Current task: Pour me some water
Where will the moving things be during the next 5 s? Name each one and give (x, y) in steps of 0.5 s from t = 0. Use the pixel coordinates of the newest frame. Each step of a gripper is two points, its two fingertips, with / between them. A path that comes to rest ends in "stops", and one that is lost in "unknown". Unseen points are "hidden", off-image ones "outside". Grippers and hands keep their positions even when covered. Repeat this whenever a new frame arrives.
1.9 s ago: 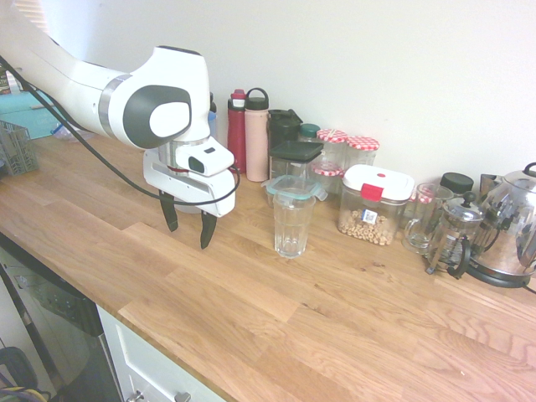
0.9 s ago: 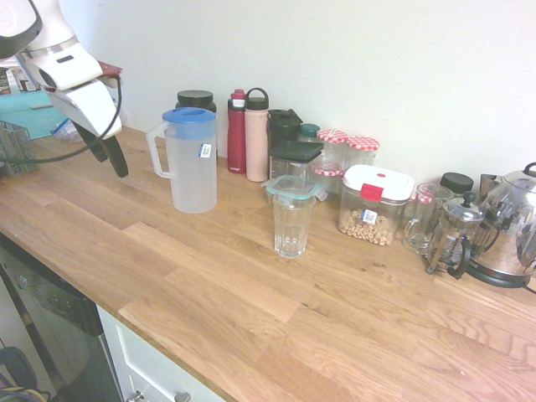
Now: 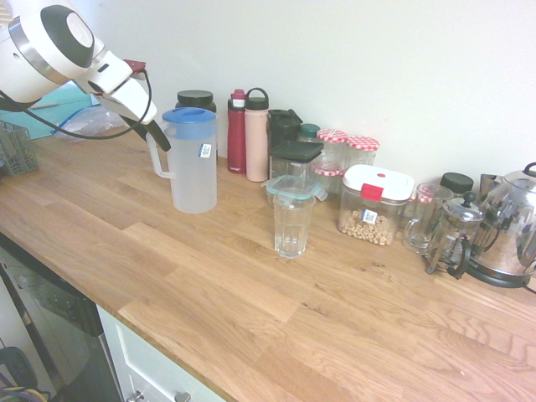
translucent pitcher with blue lid: (188, 160) (188, 160) (186, 159) (173, 147) (149, 157) (171, 183) (247, 212) (307, 225) (329, 221) (337, 230) (334, 226)
gripper: (165, 145)/(147, 138) (167, 144)/(154, 138) (161, 143)/(157, 140) (151, 133)/(149, 132) (127, 128)/(124, 127) (151, 145)/(147, 145) (237, 161)/(232, 161) (327, 183)/(322, 184) (328, 159)/(323, 161) (332, 167)/(328, 169) (331, 163)/(327, 165)

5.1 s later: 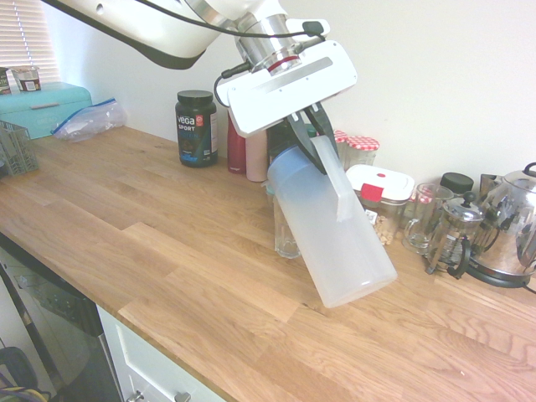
translucent pitcher with blue lid: (332, 223) (336, 222) (347, 216) (358, 210) (353, 207) (331, 202) (244, 147) (133, 131) (148, 143) (164, 154) (181, 165)
gripper: (329, 160)/(325, 162) (336, 160)/(332, 162) (346, 152)/(342, 154) (377, 154)/(372, 155) (391, 184)/(385, 184) (336, 191)/(332, 191) (233, 134)/(229, 134) (117, 116)/(114, 116) (134, 129)/(132, 130) (156, 143)/(154, 144) (168, 150)/(167, 150)

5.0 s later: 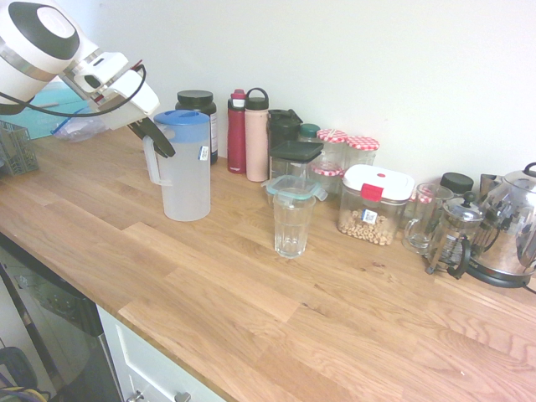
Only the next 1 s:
gripper: (168, 150)/(167, 150) (166, 150)/(165, 150) (163, 147)/(154, 148)

